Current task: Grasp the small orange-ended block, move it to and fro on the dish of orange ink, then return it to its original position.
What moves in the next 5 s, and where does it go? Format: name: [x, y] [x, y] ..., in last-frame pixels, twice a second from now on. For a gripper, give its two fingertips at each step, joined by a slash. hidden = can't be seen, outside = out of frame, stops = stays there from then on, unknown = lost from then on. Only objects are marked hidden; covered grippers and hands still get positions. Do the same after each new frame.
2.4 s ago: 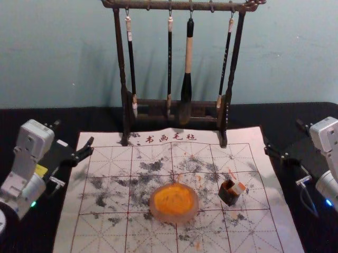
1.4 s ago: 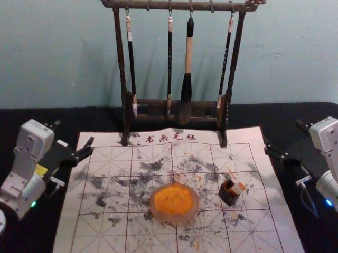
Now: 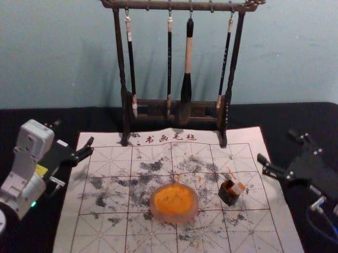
robot's right gripper: [256, 159]/[284, 135] [235, 189]/[258, 164] [231, 198]/[253, 172] [231, 197]/[253, 173] [230, 196]/[252, 172] [230, 196]/[252, 172] [230, 194]/[250, 173] [235, 188]/[245, 178] [241, 185]/[243, 183] stops

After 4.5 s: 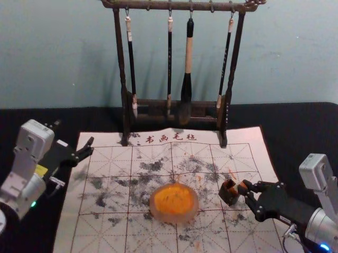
small orange-ended block: [236, 190] [237, 189] [238, 182] [241, 167] [226, 164] [200, 175] [189, 191] [188, 197] [185, 197] [182, 192] [184, 191]
robot's right gripper: [241, 185]/[243, 183] [241, 184]/[244, 181] [244, 175]/[247, 173] [249, 161]/[252, 158] [226, 161]/[228, 158] [199, 172]/[201, 168] [191, 190]/[192, 186] [190, 195]/[191, 191] [186, 194]/[187, 190] [184, 188]/[185, 184] [190, 183]/[191, 179]

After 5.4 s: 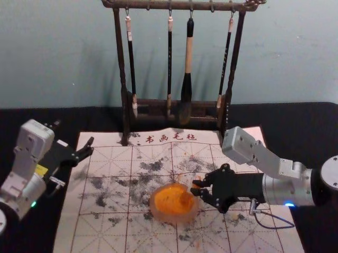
small orange-ended block: [190, 193] [181, 203] [180, 194] [183, 191] [185, 199] [177, 201] [174, 193] [179, 188] [186, 196] [181, 200] [178, 195]
robot's right gripper: [192, 189]/[193, 186] [182, 199]/[183, 195] [180, 189]/[181, 186] [188, 183]/[189, 180] [189, 198]/[190, 194] [176, 195]/[177, 191] [176, 186]/[177, 183] [184, 183]/[185, 179] [192, 193]/[193, 189] [181, 196]/[182, 192] [180, 186]/[181, 182]

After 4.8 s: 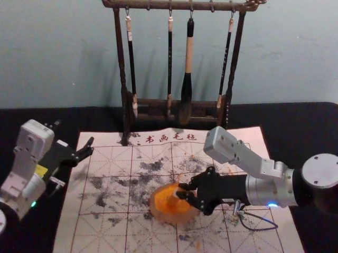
small orange-ended block: [175, 197] [183, 192] [190, 186] [196, 175] [211, 173] [232, 176] [248, 179] [242, 182] [238, 186] [235, 188] [234, 189]
robot's right gripper: [178, 189]/[179, 186] [187, 183]/[188, 180] [191, 179]/[192, 176] [197, 169]/[199, 165] [233, 163]/[235, 160] [257, 171]/[259, 168] [252, 174]/[254, 171] [247, 178]/[248, 174] [243, 182]/[244, 179] [238, 183]/[240, 180] [237, 183]/[239, 180]

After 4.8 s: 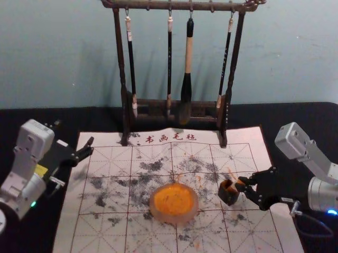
robot's right gripper: [237, 183]/[239, 180] [237, 183]/[239, 180] [237, 184]/[239, 180] [232, 190]/[241, 174] [230, 196]/[244, 168] [238, 155]/[261, 130] [266, 147]/[298, 130] [265, 161]/[296, 146] stops

